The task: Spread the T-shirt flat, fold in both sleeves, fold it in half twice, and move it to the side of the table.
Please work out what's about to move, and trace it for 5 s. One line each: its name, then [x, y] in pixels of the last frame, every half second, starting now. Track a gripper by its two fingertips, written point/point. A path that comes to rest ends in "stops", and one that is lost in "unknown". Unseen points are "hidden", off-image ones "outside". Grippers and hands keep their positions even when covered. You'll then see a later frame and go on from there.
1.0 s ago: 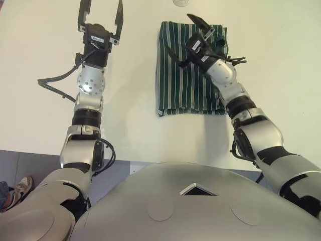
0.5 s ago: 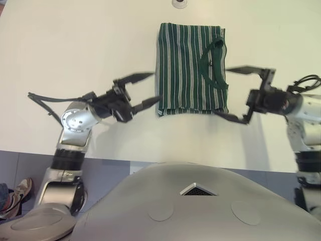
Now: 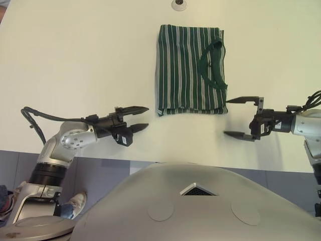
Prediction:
green striped T-shirt: [192, 70] [192, 70] [192, 69] [192, 70] [189, 85] [186, 88] [186, 80] [187, 72] [187, 65] [187, 60] [187, 60]
left gripper: [149, 109]/[149, 124] [157, 100]/[156, 113] [163, 96]/[161, 104] [162, 99]/[161, 104] [154, 113]/[153, 117] [145, 96]/[144, 100] [146, 70]/[146, 74] [152, 54]/[152, 58] [148, 36]/[152, 41] [127, 15]/[137, 18] [102, 4]/[114, 4]
right gripper: [226, 101]/[223, 132] [221, 91]/[217, 117] [214, 97]/[213, 110] [212, 105]/[213, 111] [216, 119]/[217, 125] [216, 103]/[216, 108] [214, 78]/[213, 84] [211, 65]/[210, 72] [225, 43]/[214, 51] [231, 18]/[208, 38] [211, 10]/[186, 45]

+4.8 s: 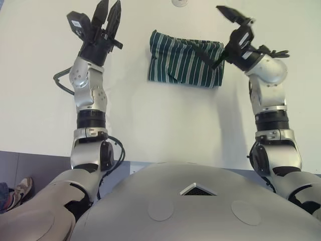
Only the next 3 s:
green striped T-shirt: [187, 60] [189, 59] [193, 56] [200, 54] [217, 51] [249, 45] [288, 59]
left gripper: [107, 0]/[119, 0] [96, 10]/[106, 10] [90, 17]/[99, 17] [92, 18]/[101, 18] [93, 18]/[102, 17] [92, 18]/[100, 17] [85, 15]/[93, 13]
right gripper: [216, 7]/[191, 44] [203, 15]/[180, 46] [210, 22]/[188, 37] [229, 16]/[201, 21] [238, 10]/[206, 23] [272, 35]/[252, 30] [306, 51]/[291, 47]

